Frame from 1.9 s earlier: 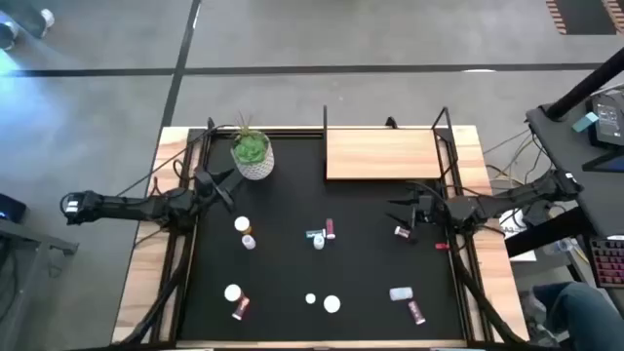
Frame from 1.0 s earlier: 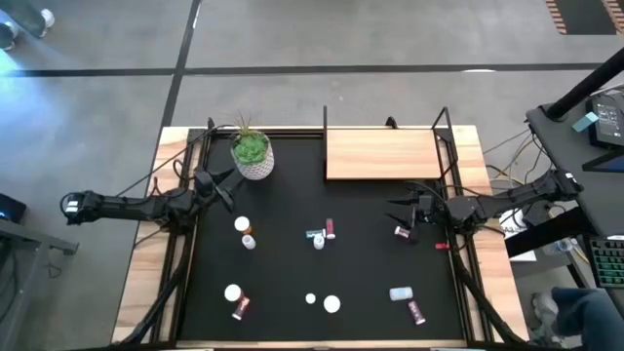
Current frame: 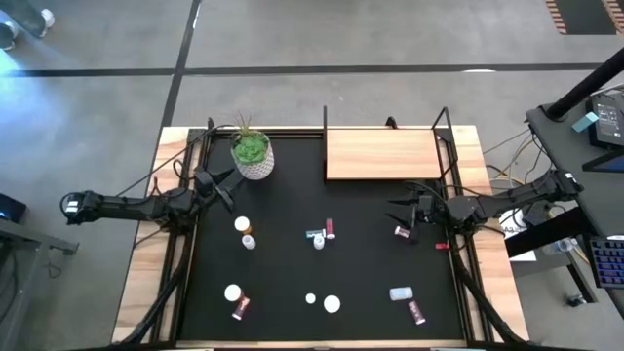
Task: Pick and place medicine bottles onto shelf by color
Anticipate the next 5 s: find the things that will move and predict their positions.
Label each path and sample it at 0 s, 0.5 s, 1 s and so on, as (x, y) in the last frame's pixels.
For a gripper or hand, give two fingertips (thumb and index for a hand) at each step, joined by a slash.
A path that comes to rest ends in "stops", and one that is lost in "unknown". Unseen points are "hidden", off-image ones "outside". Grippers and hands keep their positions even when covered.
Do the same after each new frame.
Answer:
left gripper: (235, 169)/(245, 178) (235, 169)/(245, 178) (235, 169)/(245, 178) (235, 169)/(245, 178) (235, 169)/(245, 178) (235, 169)/(245, 178) (235, 169)/(245, 178) (235, 169)/(245, 178) (234, 165)/(243, 175) (235, 161)/(245, 171) (248, 163)/(258, 172)

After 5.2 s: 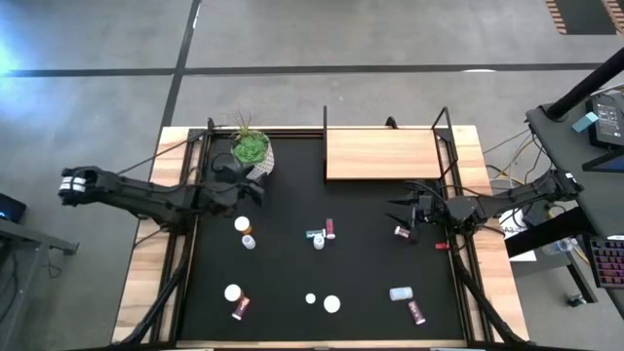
left gripper: (255, 165)/(266, 175) (267, 170)/(277, 181) (262, 175)/(270, 191) (252, 178)/(252, 195) (243, 179)/(231, 198) (239, 185)/(217, 200) (245, 198)/(215, 205) (248, 210)/(213, 214) (249, 219)/(212, 223) (249, 227)/(212, 231) (246, 223)/(232, 227)
passerby's hand: outside outside outside outside outside outside outside outside (559, 48)/(564, 57) (527, 42)/(533, 49) outside

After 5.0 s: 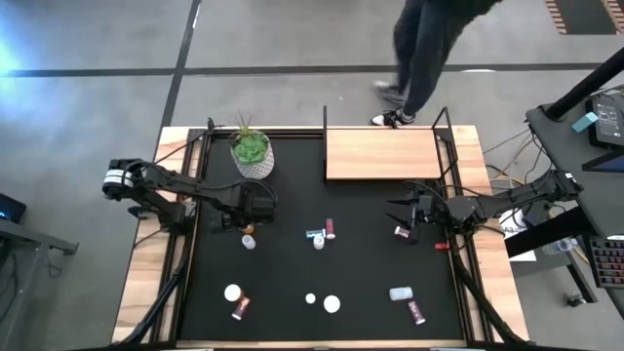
amber pill bottle with white cap: (246, 225) (254, 224) (285, 217) (311, 209) (319, 207) stops
left gripper: (246, 223)/(232, 227) (256, 220)/(244, 225) (288, 212)/(277, 219) (314, 205)/(304, 213) (323, 202)/(312, 211) (324, 201)/(309, 211) (316, 205)/(296, 216) (291, 217)/(269, 227) (268, 229)/(244, 238) (258, 236)/(230, 246) (256, 238)/(236, 246)
passerby's hand: outside (372, 25)/(379, 34) (346, 19)/(352, 27) (294, 20)/(301, 28) outside (264, 27)/(271, 33) (257, 10)/(264, 14) (240, 8)/(248, 11) (227, 6)/(236, 9) stops

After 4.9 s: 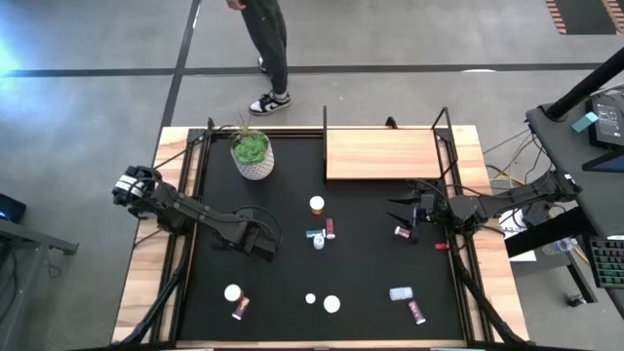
small white medicine bottle: hidden hidden hidden (282, 230) (298, 223) hidden hidden (305, 218) stops
left gripper: (257, 238)/(234, 247) (253, 238)/(243, 245) (269, 232)/(259, 239) (286, 226)/(276, 233) (303, 219)/(293, 226) (309, 215)/(299, 222) (312, 213)/(297, 223) (309, 212)/(291, 225) (286, 205)/(279, 224) (271, 197)/(271, 215) (259, 188)/(264, 203)

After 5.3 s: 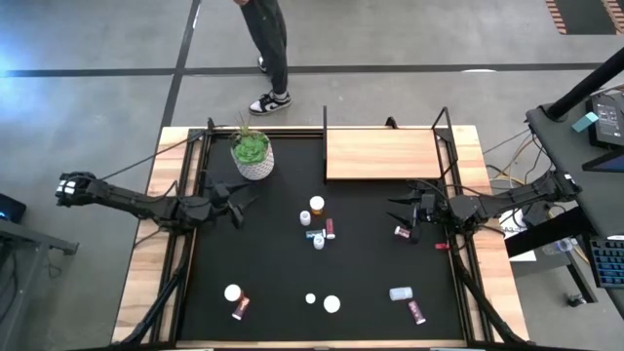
left gripper: (252, 182)/(259, 196) (250, 183)/(259, 197) (249, 185)/(257, 200) (247, 186)/(254, 202) (247, 185)/(253, 201) (245, 182)/(251, 197) (238, 174)/(246, 187) (236, 171)/(243, 183) (237, 172)/(244, 185) (239, 174)/(246, 186) (241, 175)/(248, 189)
right gripper: (387, 200)/(386, 213) (387, 200)/(386, 213) (387, 200)/(386, 213) (387, 200)/(386, 212) (388, 199)/(387, 212) (388, 199)/(387, 211) (389, 198)/(387, 211) (389, 197)/(387, 209) (392, 188)/(389, 198) (397, 188)/(391, 199) (399, 209)/(390, 223)

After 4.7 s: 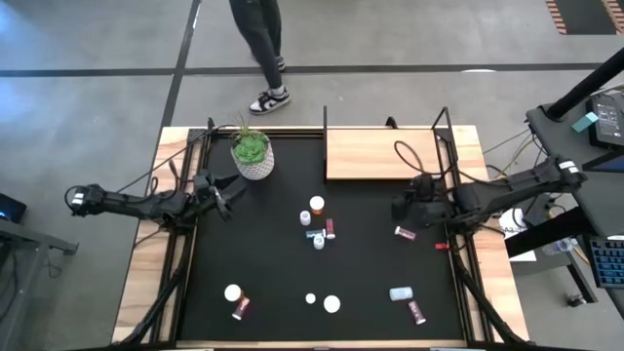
maroon bottle with white cap: (405, 233) (405, 233) (405, 233) hidden hidden hidden (401, 232) hidden (381, 184) (387, 172) (386, 168)
right gripper: (399, 192)/(392, 204) (401, 216)/(391, 232) (407, 224)/(396, 244) (409, 225)/(400, 244) (407, 226)/(399, 242) (406, 228)/(399, 240) (401, 223)/(394, 233) (389, 202)/(379, 207) (387, 182)/(375, 183) (393, 169)/(381, 165) (392, 165)/(380, 162)

